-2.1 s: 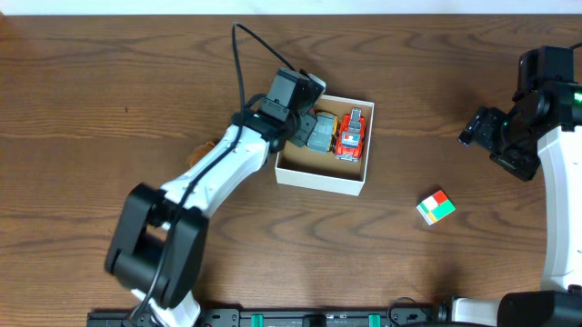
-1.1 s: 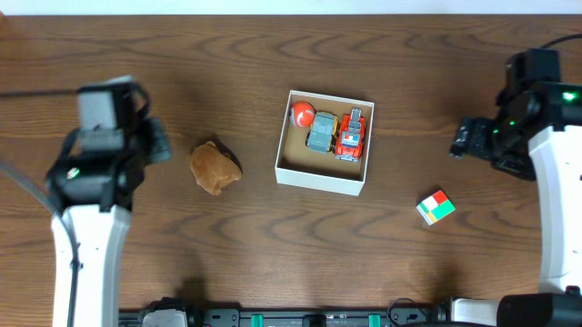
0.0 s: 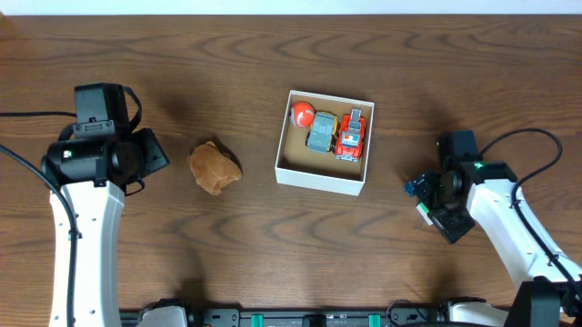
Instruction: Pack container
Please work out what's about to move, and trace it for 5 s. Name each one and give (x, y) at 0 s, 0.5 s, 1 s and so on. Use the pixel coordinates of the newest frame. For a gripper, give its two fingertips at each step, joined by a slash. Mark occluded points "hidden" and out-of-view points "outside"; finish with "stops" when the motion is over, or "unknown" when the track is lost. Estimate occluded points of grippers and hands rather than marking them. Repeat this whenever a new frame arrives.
multicolored puzzle cube: (436, 207) hidden hidden hidden hidden hidden (451, 208) (454, 208) (453, 208) (450, 209) hidden
robot's right gripper: (415, 195)/(442, 229) (420, 206)/(439, 232) (429, 218)/(431, 221) (436, 222)/(438, 224) (432, 208)/(447, 224) (439, 201)/(459, 224) (441, 204)/(479, 224) (442, 190)/(478, 206) (443, 200)/(465, 209) (444, 200)/(462, 209) (447, 156)/(468, 164)

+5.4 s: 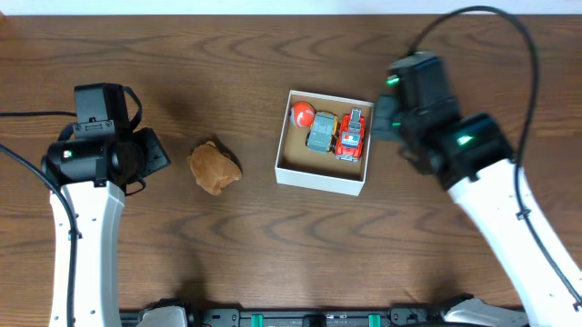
multicolored puzzle cube: hidden hidden (340, 170) (343, 173) (348, 176) (356, 178) stops
white cardboard box: (325, 143) (325, 143) (326, 145) (327, 148) (329, 150) stops
robot's left gripper: (129, 165)/(156, 152) (129, 165)/(156, 152) (129, 165)/(156, 152) (129, 165)/(156, 152) (129, 165)/(156, 152) (129, 165)/(156, 152) (129, 165)/(156, 152) (129, 165)/(156, 152) (129, 165)/(156, 152) (129, 165)/(156, 152) (142, 161)/(175, 152)
robot's right gripper: (369, 106)/(393, 109) (322, 136)/(342, 142) (333, 158)/(353, 165) (336, 163)/(356, 169) (347, 164)/(367, 169) (349, 172)/(369, 174) (344, 168)/(364, 166) (346, 177)/(366, 175) (342, 177)/(369, 175) (338, 164)/(366, 162) (425, 91)/(476, 112)

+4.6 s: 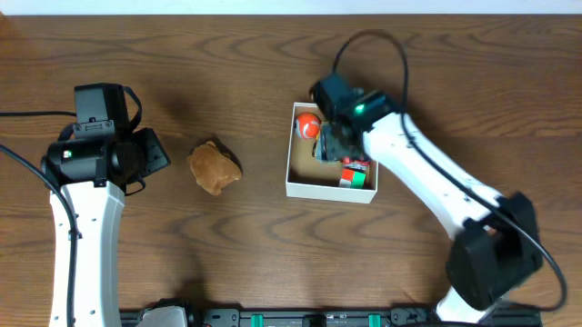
brown plush toy: (215, 168) (215, 168) (215, 168) (215, 170) (218, 162) (226, 141) (295, 121) (314, 149) (320, 169) stops
robot's left gripper: (129, 165)/(156, 152) (147, 161)/(180, 151) (171, 162)/(208, 136) (185, 177)/(220, 152) (201, 168)/(208, 162) (215, 140)/(221, 138) (281, 102)/(286, 108) (325, 145)/(326, 151) (317, 164)/(318, 170) (318, 149)/(321, 179) (320, 132)/(324, 169)
robot's right gripper: (335, 148)/(368, 146) (449, 97)/(499, 121) (462, 114)/(511, 135) (458, 118)/(508, 138) stops

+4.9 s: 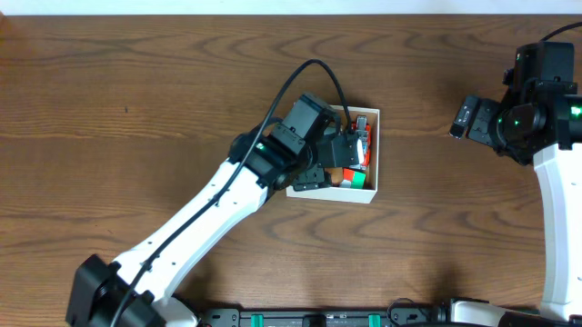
robot's left gripper: (319, 131)/(324, 172) (323, 151)/(323, 152) (321, 163)/(321, 164) (325, 177)/(325, 178) (327, 174)/(328, 174) (275, 107)/(305, 146) (152, 68)/(203, 76) (140, 86)/(191, 88) (129, 137)/(183, 132) (109, 203)/(169, 196) (117, 217)/(175, 210)
robot's right gripper: (459, 122)/(509, 142) (459, 122)/(509, 142) (459, 122)/(509, 141) (459, 122)/(509, 141) (459, 124)/(509, 143) (459, 118)/(510, 136) (430, 64)/(479, 69) (445, 74)/(495, 80) (455, 140)/(509, 148) (461, 203)/(514, 215) (459, 207)/(511, 220)

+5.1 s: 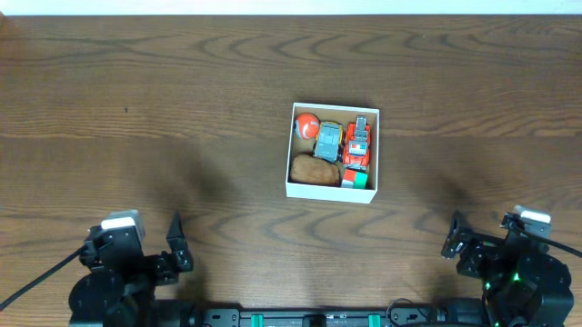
robot's left gripper: (120, 222)/(177, 216) (123, 231)/(180, 225) (124, 231)/(180, 225) (124, 231)/(180, 226) (124, 231)/(180, 225) (124, 231)/(180, 225) (131, 237)/(185, 231) (136, 198)/(188, 192) (143, 183)/(194, 180) (146, 186)/(196, 184) (146, 186)/(196, 184)
robot's right gripper: (457, 211)/(509, 224) (452, 216)/(504, 227) (429, 184)/(480, 180) (431, 181)/(480, 182) stops

